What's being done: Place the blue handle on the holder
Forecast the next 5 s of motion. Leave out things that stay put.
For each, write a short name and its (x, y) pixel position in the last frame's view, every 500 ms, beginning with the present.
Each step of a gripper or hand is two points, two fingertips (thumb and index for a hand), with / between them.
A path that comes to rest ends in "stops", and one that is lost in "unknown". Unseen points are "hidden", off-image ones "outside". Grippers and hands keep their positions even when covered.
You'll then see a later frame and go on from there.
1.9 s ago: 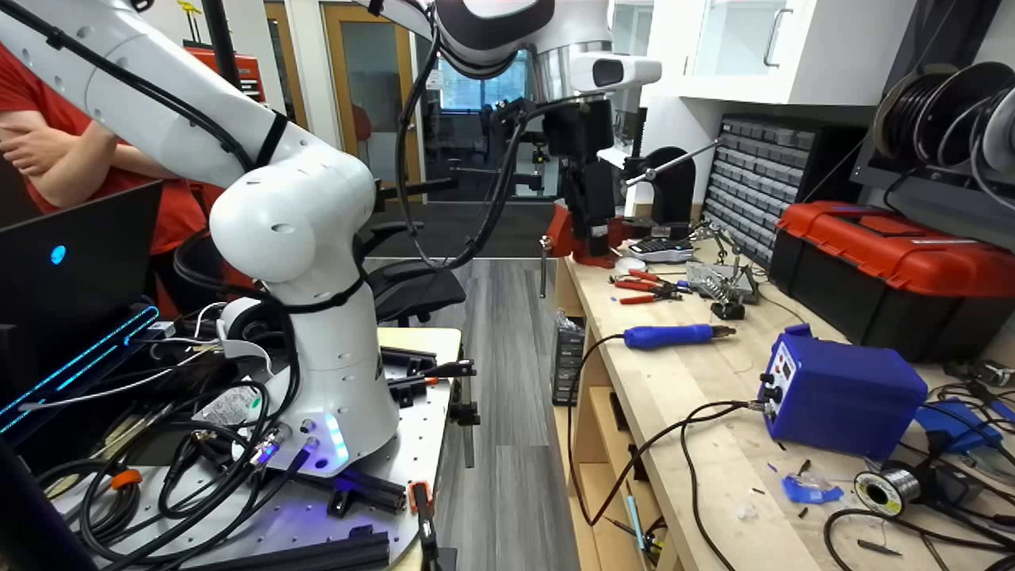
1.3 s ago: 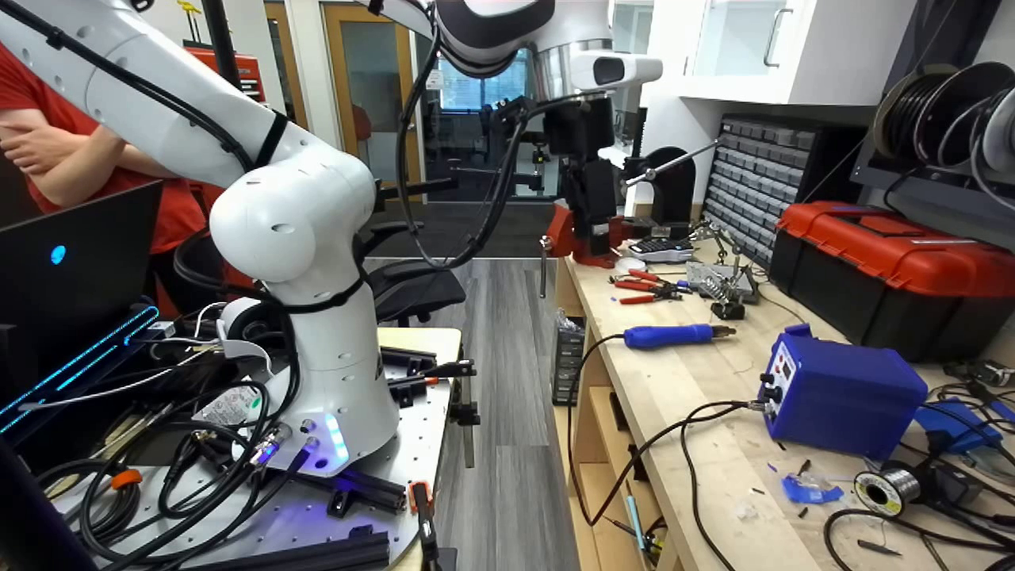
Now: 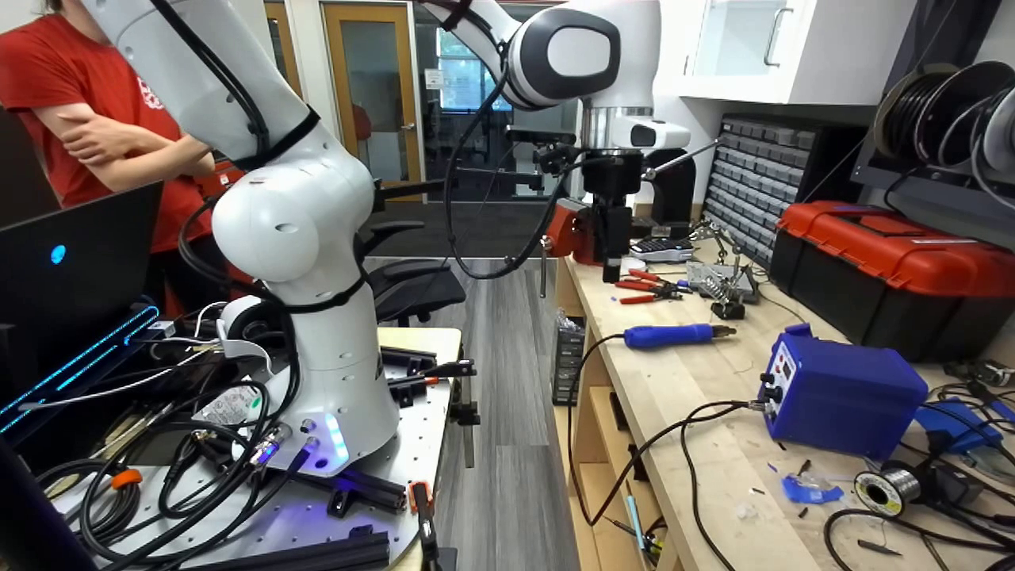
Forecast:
hand on the left: (60, 116)/(62, 135) (58, 117)/(58, 137) (52, 120)/(50, 139) (26, 125)/(21, 143) (31, 125)/(29, 143) (47, 126)/(46, 145) (68, 129)/(65, 148) (75, 130)/(70, 150) (26, 130)/(19, 144) (30, 130)/(24, 145) (37, 131)/(31, 146)
hand on the right: outside outside (178, 83)/(202, 89) (139, 79)/(167, 83) (175, 90)/(201, 90) (198, 100)/(220, 101) (213, 109)/(230, 114) (208, 103)/(227, 108) (149, 87)/(179, 88) (170, 94)/(196, 95) (182, 99)/(207, 97)
gripper: (612, 281)/(602, 262) (628, 288)/(618, 269) (631, 292)/(620, 273) (631, 292)/(620, 273) (626, 302)/(614, 282) (630, 308)/(615, 288) (647, 317)/(629, 295) (664, 321)/(643, 299) stops

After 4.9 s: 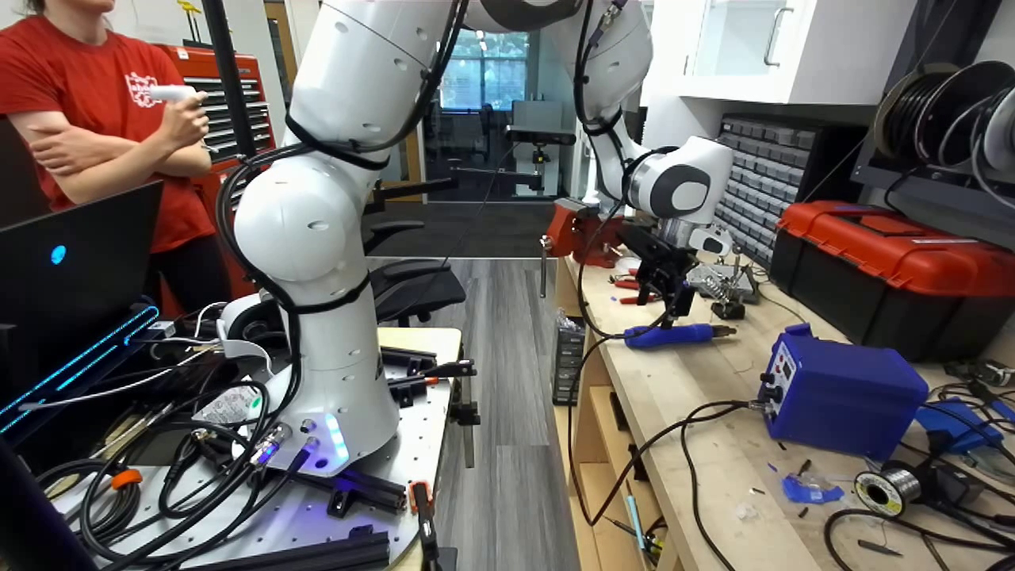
blue hot air gun handle: (676, 335) (676, 335) (676, 335) (676, 335) (674, 333) (679, 326) (693, 313) (718, 297) (749, 287) (778, 291) (795, 298)
hand on the left: (36, 132)/(30, 146) (41, 130)/(35, 147) (41, 130)/(33, 147) (33, 130)/(28, 146) (30, 128)/(25, 146) (31, 124)/(27, 143) (36, 116)/(32, 136) (36, 111)/(33, 130) (36, 110)/(33, 129) (30, 114)/(27, 130) (29, 116)/(24, 132)
hand on the right: (181, 97)/(206, 95) (190, 109)/(212, 107) (186, 109)/(208, 111) (176, 98)/(202, 102) (165, 93)/(190, 97) (153, 82)/(179, 85) (143, 64)/(171, 69) (137, 58)/(165, 64) (129, 59)/(158, 64) (114, 70)/(142, 77) (105, 78)/(135, 84)
gripper: (665, 328)/(642, 306) (678, 336)/(652, 314) (686, 344)/(659, 322) (685, 346)/(660, 324) (674, 343)/(660, 330) (676, 340)/(667, 331) (692, 323)/(684, 315) (717, 309)/(710, 301) (749, 298)/(743, 289) (771, 303)/(766, 294) (786, 311)/(781, 301)

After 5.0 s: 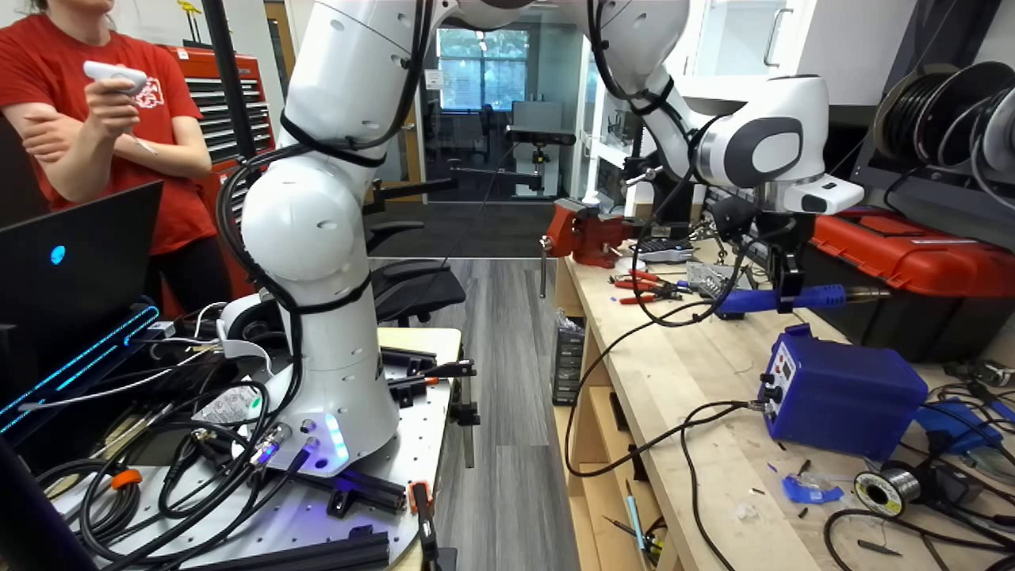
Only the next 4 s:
blue hot air gun handle: (795, 298) (803, 307) (802, 313) (800, 319) (800, 323) (801, 324) (794, 334) (788, 341) (788, 341)
hand on the right: (105, 78)/(135, 84) (96, 87)/(127, 94) (115, 95)/(145, 103) (136, 104)/(165, 111) (150, 113)/(179, 120) (153, 117)/(181, 125) (150, 116)/(178, 123) (133, 78)/(163, 85) (114, 37)/(144, 44)
gripper: (786, 311)/(781, 301) (794, 320)/(790, 310) (795, 329)/(791, 319) (789, 334)/(785, 324) (793, 338)/(788, 327) (793, 337)/(788, 327) (796, 339)/(788, 324) (795, 339)/(780, 314) (780, 306)/(766, 284)

